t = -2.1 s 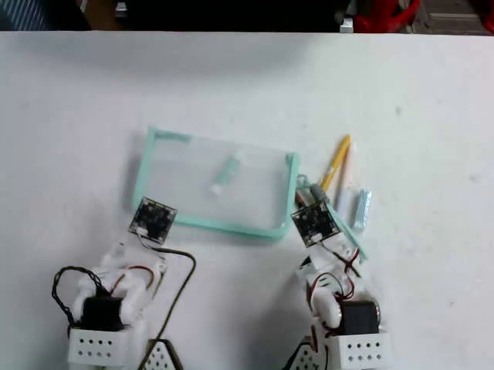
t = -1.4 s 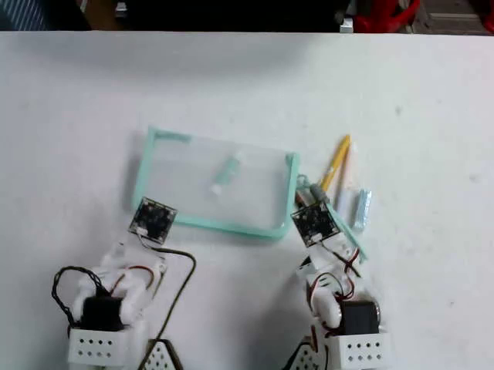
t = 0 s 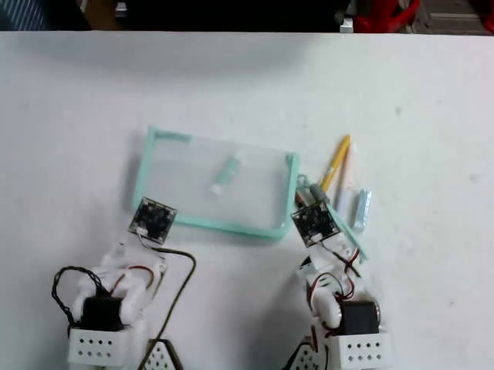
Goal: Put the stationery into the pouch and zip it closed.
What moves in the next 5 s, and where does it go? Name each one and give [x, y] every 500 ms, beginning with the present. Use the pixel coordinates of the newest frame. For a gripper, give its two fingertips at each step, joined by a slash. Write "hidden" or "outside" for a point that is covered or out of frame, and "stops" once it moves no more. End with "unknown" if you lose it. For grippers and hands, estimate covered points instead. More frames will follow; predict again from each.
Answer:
left gripper: [140, 238]/[147, 241] [140, 238]/[147, 241] [140, 238]/[147, 241] [140, 238]/[147, 241] [132, 237]/[140, 240] [118, 235]/[127, 237] [121, 213]/[130, 215] [124, 191]/[134, 192] [133, 182]/[144, 184] [144, 188]/[156, 191] [147, 188]/[158, 191]

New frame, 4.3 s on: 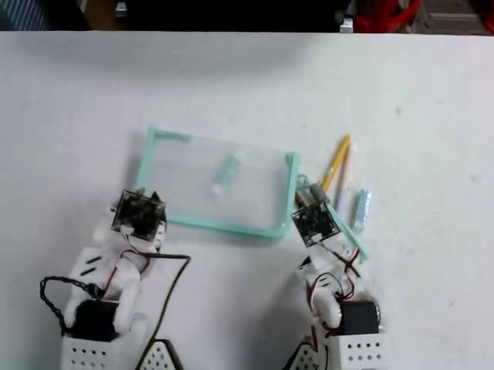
left gripper: [144, 188]/[155, 191] [146, 187]/[157, 190] [149, 190]/[160, 192] [153, 192]/[164, 195] [152, 193]/[157, 194] [152, 193]/[157, 194] [152, 193]/[157, 194] [152, 193]/[162, 195] [153, 193]/[174, 198] [150, 192]/[163, 197] [151, 193]/[165, 197]
right gripper: [310, 245]/[318, 241] [310, 245]/[318, 241] [312, 230]/[320, 227] [314, 216]/[322, 214] [314, 215]/[322, 212] [268, 196]/[274, 193] [294, 193]/[304, 189] [305, 188]/[323, 182] [304, 190]/[329, 183] [320, 191]/[333, 188] [325, 191]/[355, 180]

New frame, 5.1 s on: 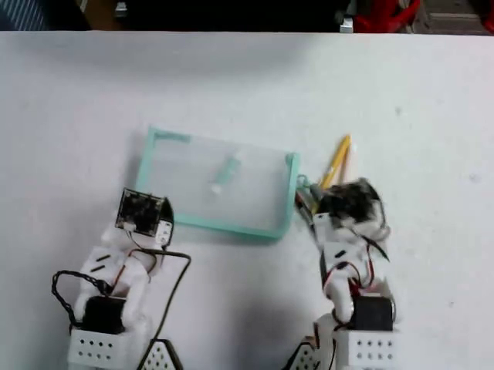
translucent pouch with green zipper: [217, 183] [217, 183] [217, 183] [217, 183] [211, 186] [205, 190] [227, 206] [239, 187] [221, 143] [224, 163] [227, 183]
left gripper: [151, 193]/[167, 197] [151, 193]/[170, 197] [151, 193]/[170, 197] [151, 193]/[170, 197] [133, 186]/[155, 189] [115, 179]/[140, 181] [88, 178]/[121, 181] [86, 191]/[129, 195] [97, 191]/[142, 197] [118, 191]/[164, 202] [140, 191]/[187, 207]
right gripper: [326, 191]/[360, 178] [303, 173]/[334, 160] [292, 177]/[318, 166] [298, 183]/[310, 177] [277, 170]/[288, 164] [257, 158]/[266, 150] [248, 146]/[258, 137] [233, 119]/[245, 109] [221, 99]/[234, 90] [225, 119]/[238, 107] [229, 138]/[242, 125]

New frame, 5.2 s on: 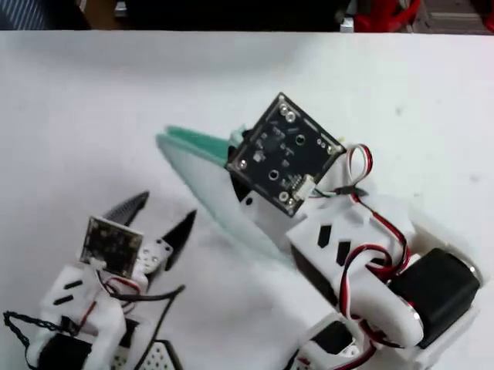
translucent pouch with green zipper: [228, 191] [241, 205] [253, 218] [255, 230] [257, 242] [240, 214] [215, 205] [205, 207] [203, 211] [201, 201] [200, 197]
left gripper: [149, 191]/[196, 209] [159, 200]/[203, 225] [173, 208]/[213, 240] [199, 215]/[233, 251] [225, 222]/[253, 263] [210, 217]/[230, 235] [180, 208]/[206, 214] [174, 211]/[204, 213] [176, 214]/[201, 211] [169, 209]/[192, 204] [168, 208]/[191, 203]
right gripper: [231, 146]/[243, 132] [262, 162]/[272, 150] [287, 179]/[296, 169] [292, 197]/[301, 187] [297, 215]/[305, 205] [279, 164]/[287, 154] [238, 140]/[247, 132] [210, 146]/[218, 140] [207, 167]/[215, 160] [170, 216]/[190, 191] [187, 180]/[204, 163]

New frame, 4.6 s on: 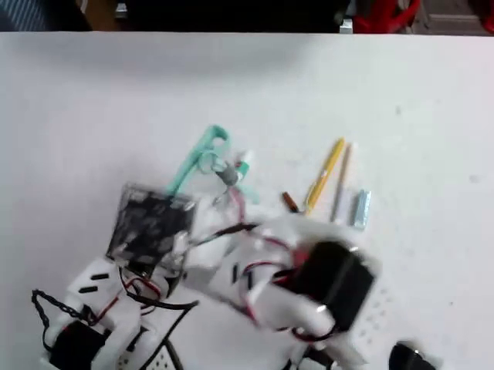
translucent pouch with green zipper: [201, 198] [199, 197] [198, 198] [198, 200] [198, 197] [198, 193] [206, 190] [208, 186] [204, 184] [176, 170] [144, 162]
green and white glue stick: [237, 176] hidden hidden hidden hidden hidden hidden hidden hidden [223, 158] [216, 156]
left gripper: [168, 208]/[191, 203] [168, 208]/[191, 203] [168, 208]/[191, 203] [168, 208]/[191, 203] [171, 206]/[193, 202] [174, 203]/[196, 201] [175, 203]/[197, 200] [175, 203]/[197, 200] [175, 200]/[195, 201] [154, 190]/[172, 189] [126, 181]/[147, 182]
right gripper: [161, 227]/[184, 198] [193, 169]/[209, 154] [212, 143]/[224, 135] [210, 166]/[227, 153] [208, 171]/[222, 159] [206, 170]/[215, 162] [181, 215]/[188, 207] [173, 247]/[180, 238] [189, 252]/[203, 233] [225, 214]/[264, 160] [239, 133]/[279, 113]

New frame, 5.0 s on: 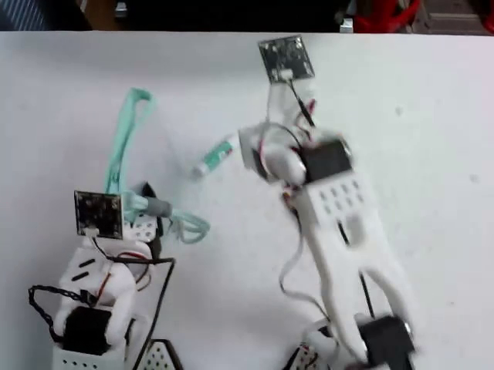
translucent pouch with green zipper: [144, 162] [145, 162] [145, 162] [143, 162] [137, 161] [131, 160] [141, 161] [189, 174] [201, 186] [203, 183] [204, 180]
green and white glue stick: [216, 156] [216, 156] [216, 156] [217, 158] [219, 160] [222, 163] [217, 148] [295, 120] [245, 111] [232, 103] [222, 102]
left gripper: [126, 181]/[147, 182] [125, 183]/[146, 183] [125, 182]/[146, 183] [123, 182]/[144, 183] [117, 182]/[138, 182] [111, 182]/[132, 182] [121, 182]/[141, 183] [170, 196]/[190, 194] [181, 203]/[203, 201] [179, 203]/[205, 206] [177, 202]/[214, 208]
right gripper: [239, 133]/[279, 113] [218, 139]/[250, 131] [205, 148]/[239, 139] [199, 154]/[231, 144] [205, 155]/[230, 147] [210, 156]/[229, 150] [205, 138]/[224, 130] [277, 116]/[304, 100] [225, 100]/[257, 80] [214, 92]/[242, 74] [205, 92]/[230, 76]

